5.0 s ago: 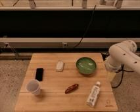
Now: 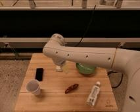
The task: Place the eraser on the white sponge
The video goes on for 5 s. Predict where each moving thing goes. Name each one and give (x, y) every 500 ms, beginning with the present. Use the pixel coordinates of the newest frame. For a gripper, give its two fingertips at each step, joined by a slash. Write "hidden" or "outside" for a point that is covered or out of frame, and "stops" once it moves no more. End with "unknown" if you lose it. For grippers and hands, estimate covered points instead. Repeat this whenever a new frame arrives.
robot's right gripper: (66, 74)/(55, 63) (61, 74)/(49, 64) (58, 74)/(45, 65) (55, 74)/(42, 66) (54, 75)/(41, 68) (53, 75)/(39, 68) (51, 76)/(37, 71) (49, 77)/(34, 73) (48, 78)/(33, 76) (45, 78)/(35, 78) (40, 79)/(38, 79)

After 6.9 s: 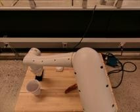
black rectangular eraser: (39, 75) (39, 75) (39, 75) (39, 75) (39, 75) (39, 75) (40, 75) (42, 71) (46, 67) (50, 65) (54, 63)
robot's right gripper: (44, 77)/(33, 78) (45, 74)/(31, 75) (45, 72)/(31, 74) (46, 72)/(32, 75) (47, 73)/(34, 75) (44, 75)/(37, 76) (41, 75)/(40, 75) (43, 72)/(42, 72) (48, 67)/(47, 67) (52, 64)/(52, 64) (56, 63)/(54, 63)

